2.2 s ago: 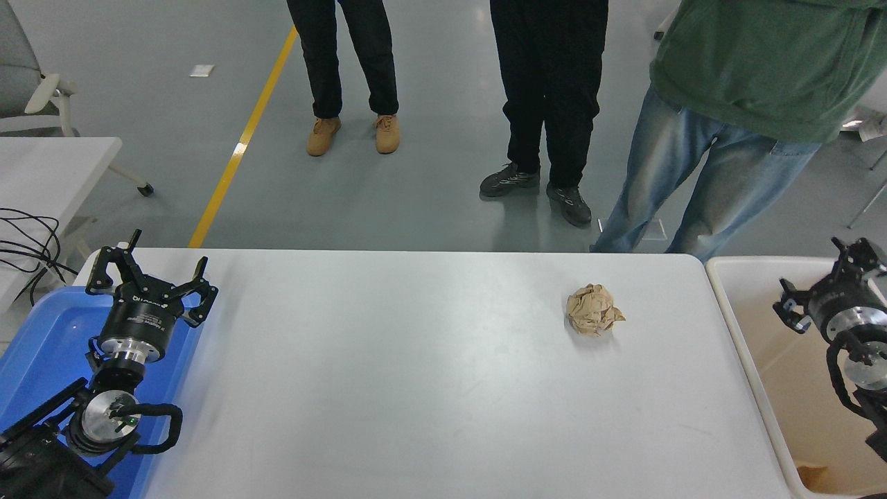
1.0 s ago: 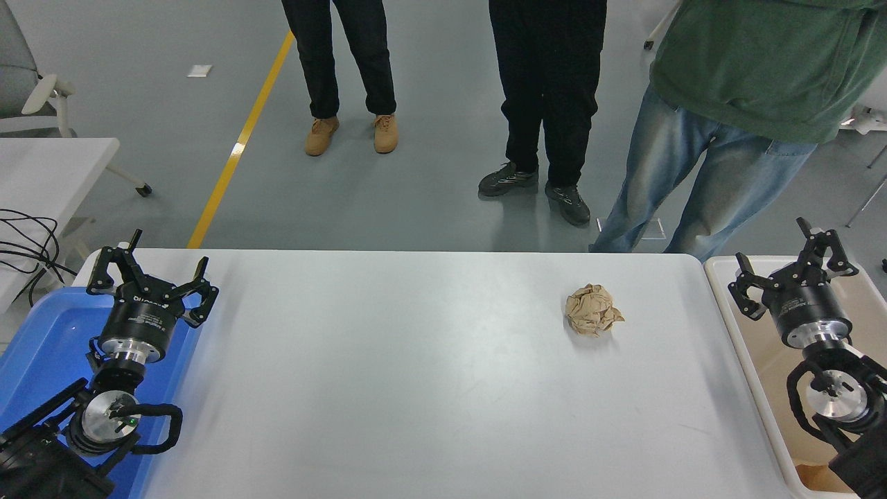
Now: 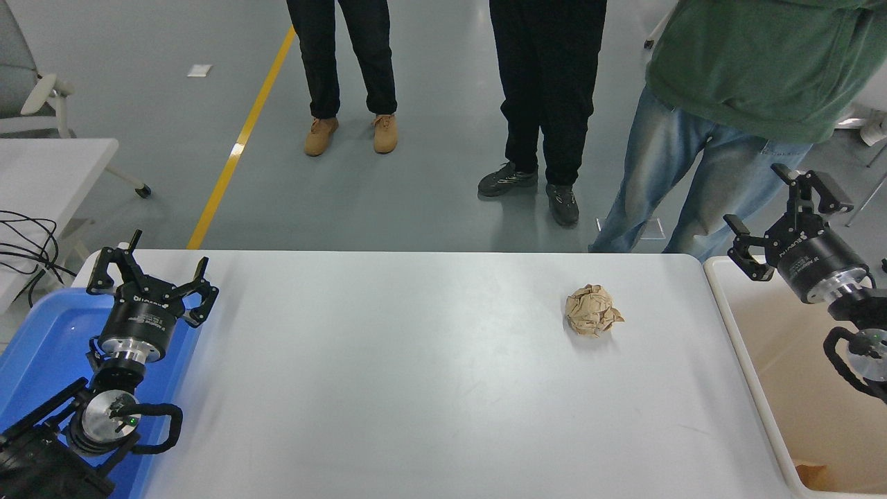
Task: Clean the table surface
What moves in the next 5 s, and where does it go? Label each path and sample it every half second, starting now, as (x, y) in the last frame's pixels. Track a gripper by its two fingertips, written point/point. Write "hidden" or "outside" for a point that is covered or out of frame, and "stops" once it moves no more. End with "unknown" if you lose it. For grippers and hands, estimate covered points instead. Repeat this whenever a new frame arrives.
right gripper: (729, 218)/(778, 168) (649, 233)/(655, 197) (604, 243)/(613, 231) (570, 270)/(572, 263) (565, 276)/(564, 269) (563, 295)/(560, 288) (563, 309)/(559, 302) (569, 313)/(565, 305) (564, 317)/(560, 310) (561, 319)/(557, 310) (555, 323)/(551, 316)

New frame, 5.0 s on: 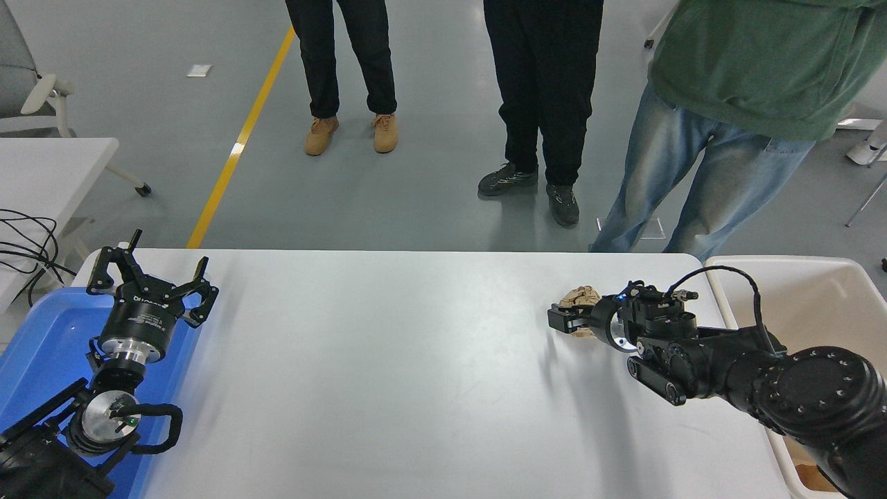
crumpled brown paper ball: (585, 312) (590, 306) (596, 306) (586, 299) (586, 271) (625, 234) (698, 208) (779, 218) (846, 271) (881, 329) (863, 348)
right gripper: (554, 323)/(550, 316) (568, 326)/(564, 320) (583, 327)/(578, 327) (574, 316)/(571, 314) (574, 281)/(573, 275) (612, 238)/(616, 230) (682, 208)/(693, 198) (763, 215)/(780, 204) (833, 265)/(851, 257) (872, 320)/(885, 316) (851, 340)/(858, 335)

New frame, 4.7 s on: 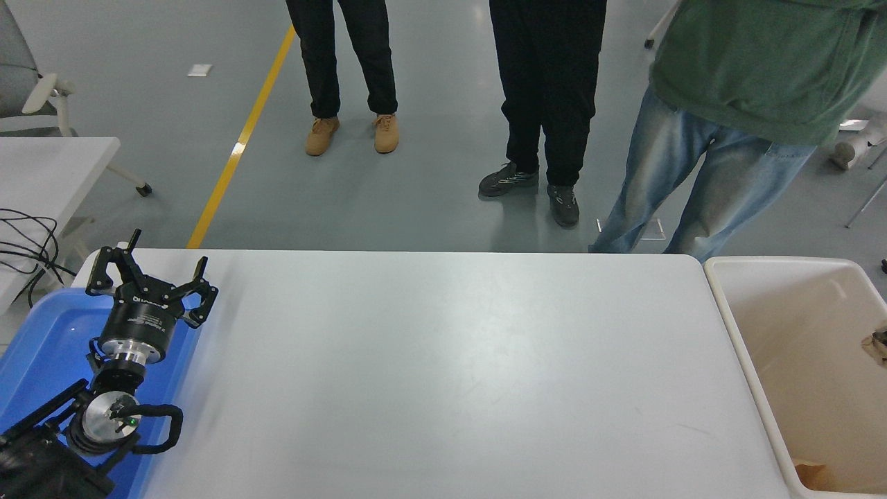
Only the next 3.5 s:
crumpled brown paper ball: (884, 347) (848, 349) (831, 347) (837, 342) hidden hidden hidden hidden
right gripper: (876, 337)/(886, 335) (835, 342)/(839, 335) (814, 345)/(813, 333) (822, 340)/(816, 327) (834, 333)/(827, 319) outside (863, 263)/(886, 229) (800, 249)/(845, 210)

